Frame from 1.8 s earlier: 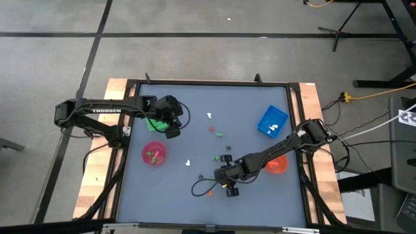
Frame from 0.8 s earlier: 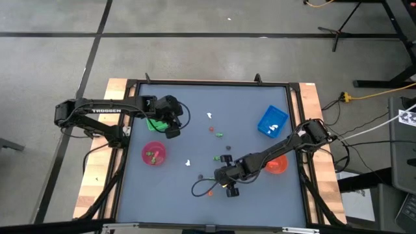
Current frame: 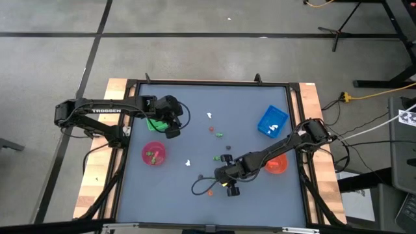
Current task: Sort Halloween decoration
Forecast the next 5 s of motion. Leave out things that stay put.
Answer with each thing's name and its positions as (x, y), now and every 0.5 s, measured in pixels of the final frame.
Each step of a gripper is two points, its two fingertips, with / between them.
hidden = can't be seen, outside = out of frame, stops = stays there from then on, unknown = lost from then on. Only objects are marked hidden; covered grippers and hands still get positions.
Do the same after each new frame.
robot's left gripper: (180, 116)/(182, 124) (180, 116)/(182, 124) (180, 116)/(182, 124) (180, 116)/(182, 124) (180, 116)/(182, 124) (180, 116)/(182, 124) (183, 120)/(184, 129) (195, 146)/(193, 155) (203, 170)/(199, 180) (207, 173)/(203, 182) (203, 169)/(200, 178)
robot's right gripper: (222, 181)/(222, 179) (223, 180)/(222, 178) (235, 165)/(235, 163) (255, 132)/(255, 130) (272, 124)/(273, 122) (272, 122)/(273, 120) stops

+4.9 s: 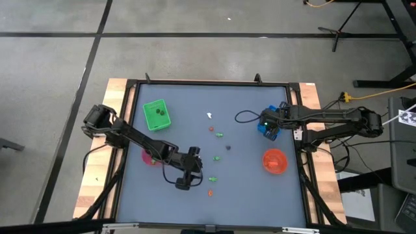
robot's left gripper: (203, 169)/(200, 178) (202, 175)/(199, 183) (203, 175)/(200, 183) (202, 177)/(201, 182) (202, 178)/(201, 181) (202, 179)/(201, 181) (203, 178)/(201, 182) (205, 178)/(203, 184) stops

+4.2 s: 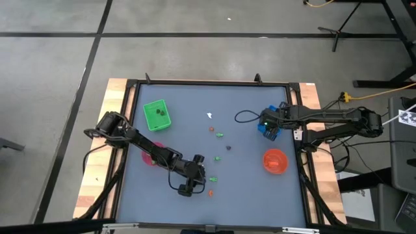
robot's left gripper: (206, 178)/(204, 185) (207, 180)/(205, 186) (207, 180)/(204, 186) (206, 182)/(205, 184) (205, 172)/(204, 175) (181, 129)/(181, 132) (165, 113)/(165, 116) (162, 109)/(164, 113) (166, 111)/(169, 116) (193, 107)/(195, 113) (214, 108)/(216, 114)

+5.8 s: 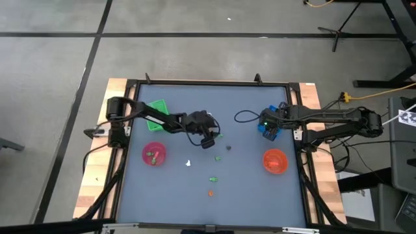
green monster figure: (220, 135) (220, 135) (220, 135) hidden hidden hidden hidden (208, 129) (193, 135) hidden hidden
robot's left gripper: (218, 128)/(220, 134) (218, 130)/(219, 136) (219, 133)/(220, 140) (222, 134)/(222, 140) (221, 135)/(221, 140) (221, 137)/(221, 139) (221, 132)/(221, 133) (213, 128)/(213, 130) (176, 143)/(177, 144) (155, 149)/(155, 150) (152, 150)/(153, 151)

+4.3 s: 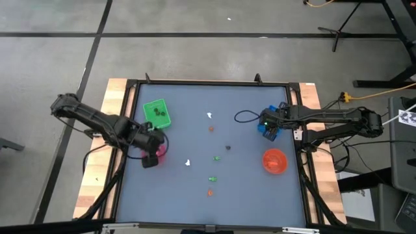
robot's right gripper: (269, 125)/(274, 118) (269, 125)/(274, 117) (269, 125)/(274, 118) (269, 125)/(274, 118) (269, 125)/(274, 118) (269, 125)/(274, 117) (261, 130)/(265, 123) (240, 126)/(243, 119) (226, 150)/(226, 141) (221, 161)/(220, 152) (218, 162)/(218, 154)

